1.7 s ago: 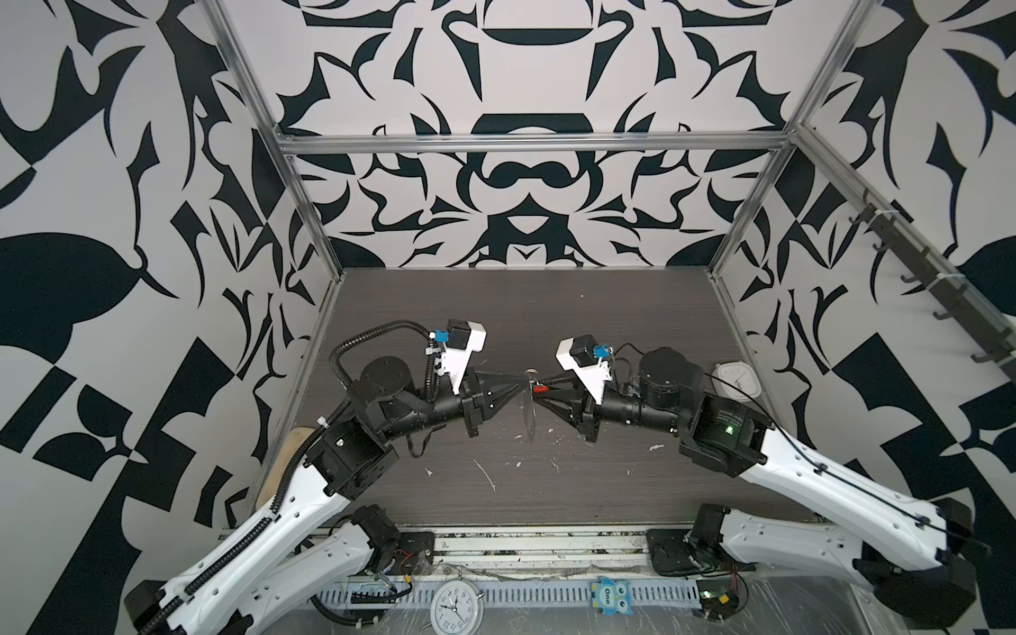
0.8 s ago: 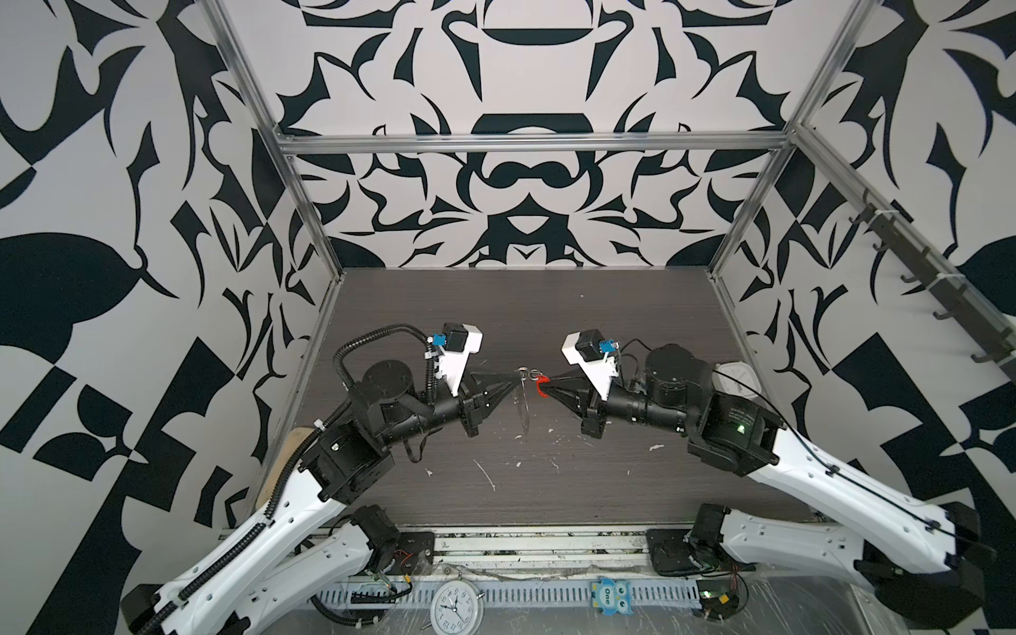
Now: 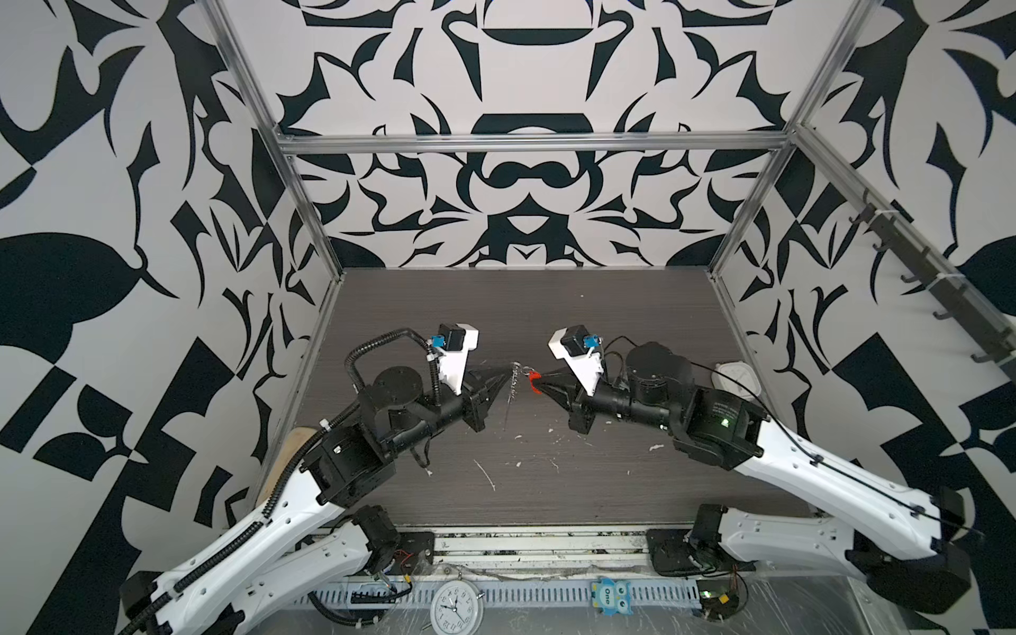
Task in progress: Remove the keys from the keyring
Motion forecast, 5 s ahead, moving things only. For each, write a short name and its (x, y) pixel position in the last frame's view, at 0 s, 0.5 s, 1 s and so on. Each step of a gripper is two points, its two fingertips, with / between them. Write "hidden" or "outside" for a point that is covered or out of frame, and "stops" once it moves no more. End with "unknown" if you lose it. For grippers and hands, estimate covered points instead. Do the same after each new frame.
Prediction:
metal keyring with oval plate: (511, 397) (507, 394) (508, 394) (512, 398) (514, 401) (516, 404) (518, 408) (521, 415) (524, 421) stops
red-headed key: (535, 378) (532, 374) (534, 373) (534, 376) (530, 384) (527, 393) (525, 401) (529, 404) (533, 409) (535, 416) (533, 418)
robot's left gripper: (509, 367)/(509, 367) (505, 364)/(505, 364) (507, 366)/(507, 366) (508, 369)/(508, 369) (514, 377)/(514, 377) (517, 380)/(517, 380) (519, 381)/(519, 381) (513, 387)/(523, 403) (518, 389)/(526, 403) (526, 391)/(531, 401) (532, 396)/(533, 398)

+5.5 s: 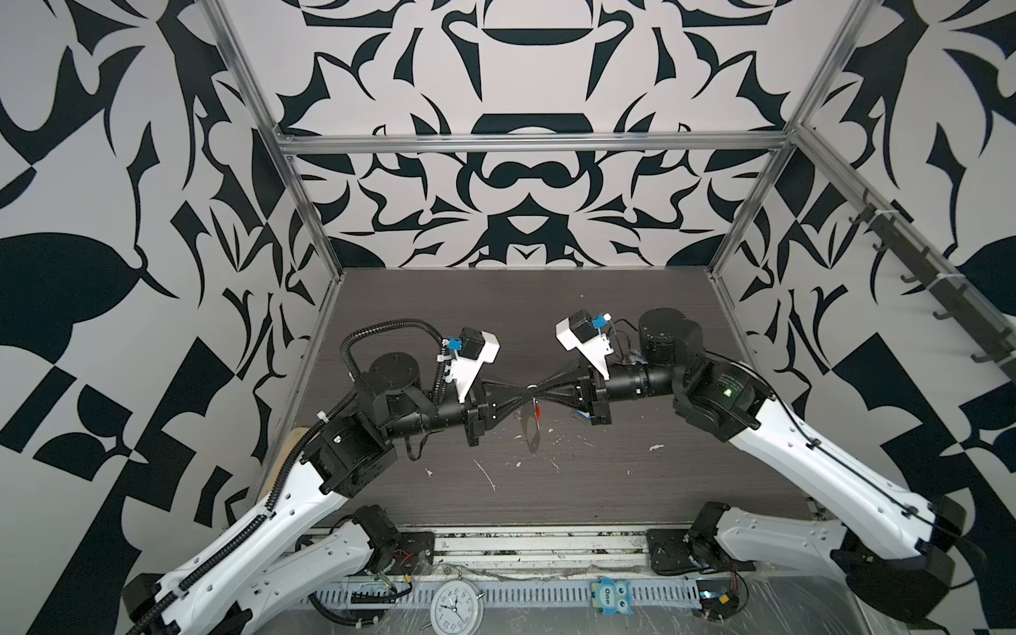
metal keyring with oval plate: (530, 421) (532, 421) (527, 418) (523, 414) (523, 411) (522, 409) (518, 404) (513, 396) (510, 390) stops
red-headed key: (537, 411) (537, 410) (533, 408) (529, 403) (529, 394) (531, 389) (530, 383) (526, 377) (524, 370) (522, 365) (521, 362)
robot's left gripper: (532, 394)/(533, 396) (531, 392)/(531, 392) (528, 390)/(528, 391) (524, 387)/(524, 387) (523, 384)/(523, 385) (517, 380)/(518, 380) (513, 377)/(513, 377) (507, 368)/(507, 368) (503, 361)/(503, 361) stops
robot's right gripper: (534, 393)/(534, 393) (533, 392)/(534, 384) (542, 406)/(544, 388) (529, 412)/(535, 392) (523, 399)/(528, 386) (530, 391)/(530, 389) (534, 389)/(535, 388) (531, 381)/(531, 380) (527, 371)/(527, 370) (525, 365)/(526, 364) (524, 362)/(525, 361)

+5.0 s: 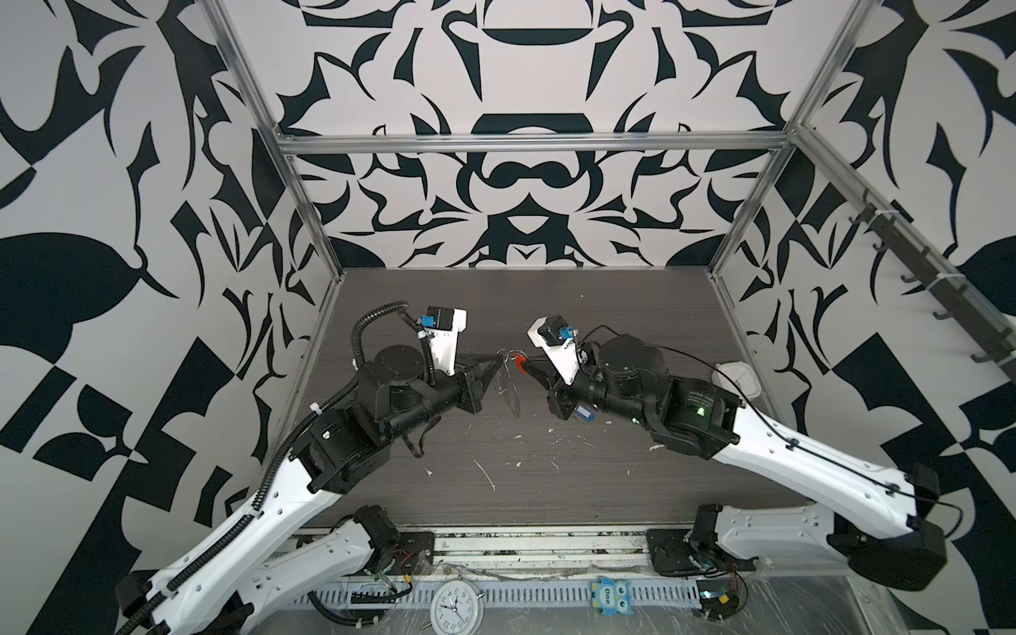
red-headed key: (521, 362) (521, 357) (519, 354) (519, 352) (519, 351) (519, 349) (519, 344) (516, 339) (516, 336) (515, 334) (509, 329)
robot's right gripper: (524, 362)/(525, 361) (524, 358)/(524, 357) (524, 357)/(525, 356) (524, 356)/(525, 355) (524, 353)/(525, 352) (525, 350)/(526, 349) (526, 345)/(527, 345) (523, 339)/(524, 338) (523, 336)/(524, 335) (523, 334)/(524, 333) (517, 330)/(517, 329)

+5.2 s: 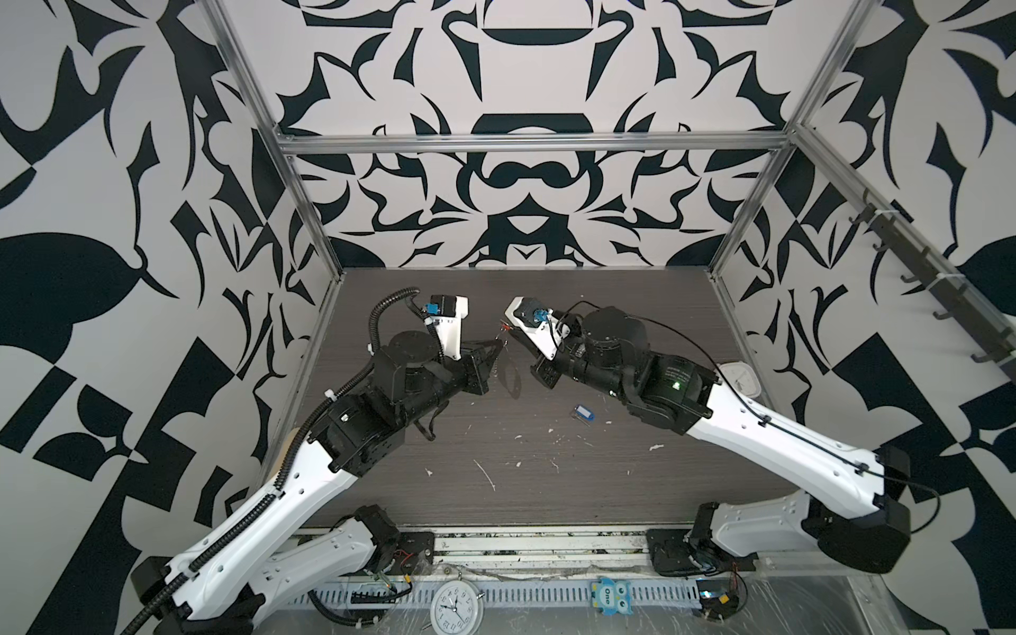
metal keyring with oval plate: (508, 368) (514, 378) (519, 387) (522, 391) (526, 399) (537, 418) (530, 414) (524, 410) stops
red-headed key: (506, 327) (509, 335) (511, 344) (509, 351) (512, 358) (527, 376) (526, 386) (526, 396) (525, 400) (523, 396) (525, 386)
robot's left gripper: (502, 346)/(502, 346) (511, 352)/(511, 352) (522, 365)/(522, 365) (521, 372)/(521, 372) (520, 370)/(520, 370) (532, 395)/(532, 395) (526, 397)/(526, 397) (521, 388)/(521, 388) (516, 383)/(516, 383) stops
robot's right gripper: (513, 328)/(513, 327) (514, 332)/(514, 331) (518, 343)/(518, 342) (513, 349)/(513, 349) (509, 347)/(509, 346) (486, 321)/(488, 308) (493, 310)/(501, 291) (535, 336)/(550, 318) (537, 385)/(552, 359) (519, 404)/(531, 375) (520, 394)/(522, 388)

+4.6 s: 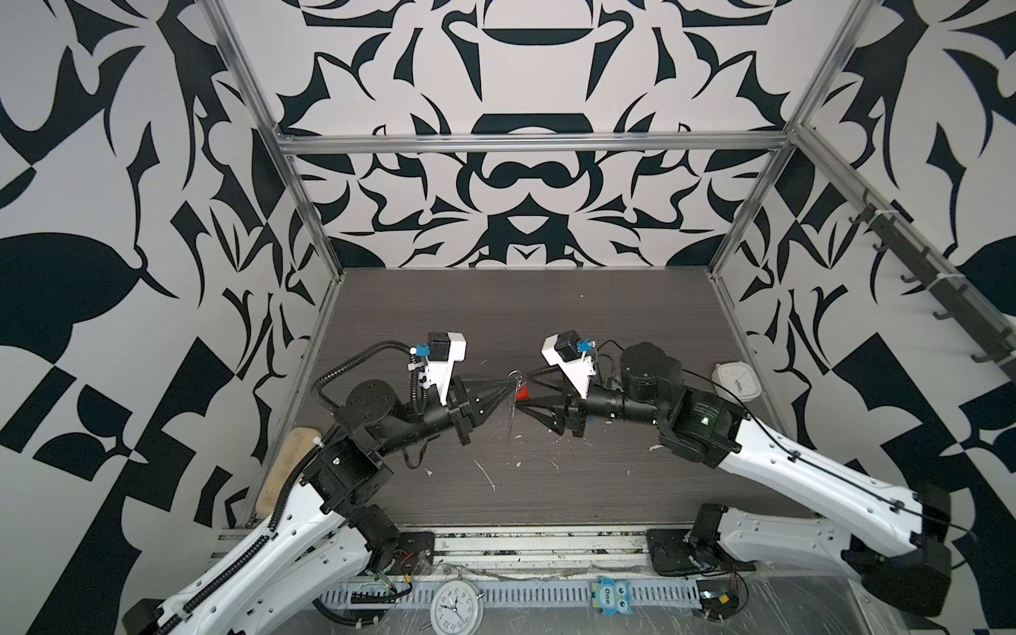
metal keyring with oval plate: (514, 406) (518, 407) (518, 409) (521, 407) (521, 402) (519, 397) (516, 392) (513, 386) (511, 381) (509, 375) (513, 372)
red-headed key: (522, 395) (527, 385) (534, 384) (538, 378) (537, 369) (534, 363) (531, 356) (527, 350) (524, 344) (519, 337) (518, 333)
robot's left gripper: (515, 383)/(515, 383) (514, 381)/(514, 381) (512, 384)/(512, 384) (515, 381)/(515, 381) (517, 379)/(517, 379) (514, 372)/(514, 372) (512, 368)/(512, 368) (509, 363)/(509, 363) (506, 359)/(506, 359) (503, 354)/(503, 354) (510, 350)/(510, 350)
robot's right gripper: (517, 404)/(527, 378) (521, 392)/(523, 389) (531, 393)/(532, 393) (538, 382)/(538, 381) (539, 374)/(539, 373) (536, 365)/(537, 365) (533, 357)/(534, 357) (527, 349)/(528, 349) (525, 345)/(525, 344) (521, 340)/(522, 340) (520, 332)/(520, 332)

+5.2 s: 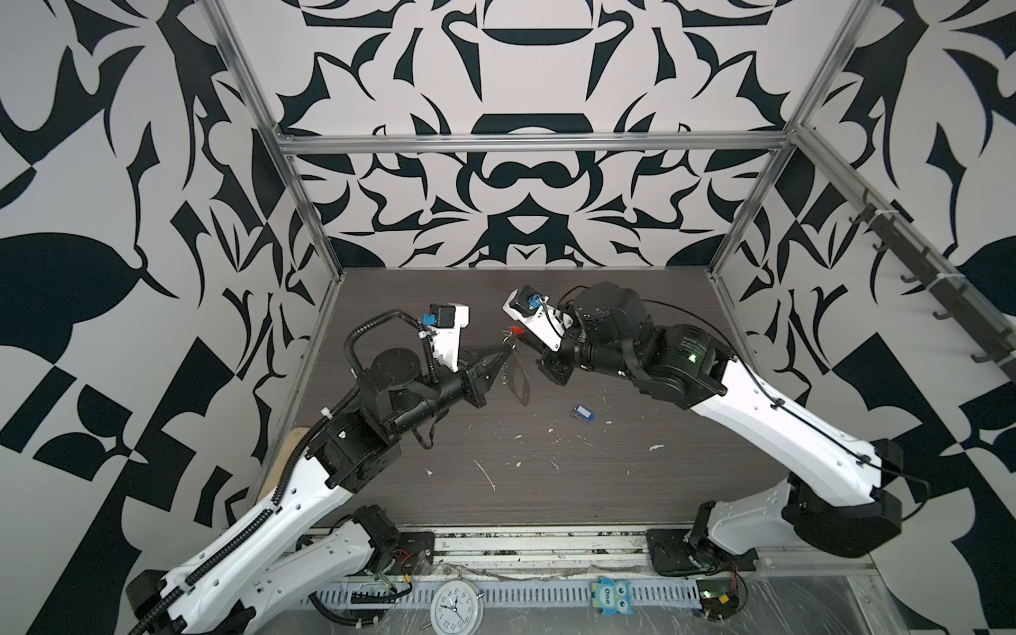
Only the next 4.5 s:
metal keyring with oval plate: (516, 373) (528, 388) (538, 404) (538, 421) (530, 422) (525, 424) (523, 428) stops
red-headed key: (518, 332) (526, 344) (533, 354) hidden hidden hidden hidden hidden hidden hidden
robot's left gripper: (512, 352)/(512, 352) (522, 360)/(522, 360) (535, 381)/(535, 381) (535, 399)/(535, 399) (530, 400)/(530, 401) stops
robot's right gripper: (521, 334)/(522, 333) (527, 341)/(527, 340) (535, 363)/(535, 362) (515, 354)/(515, 343) (507, 343)/(512, 319) (538, 357)/(549, 334) (535, 380)/(541, 358) (527, 395)/(531, 376) (526, 399)/(529, 383) (552, 395)/(557, 377)

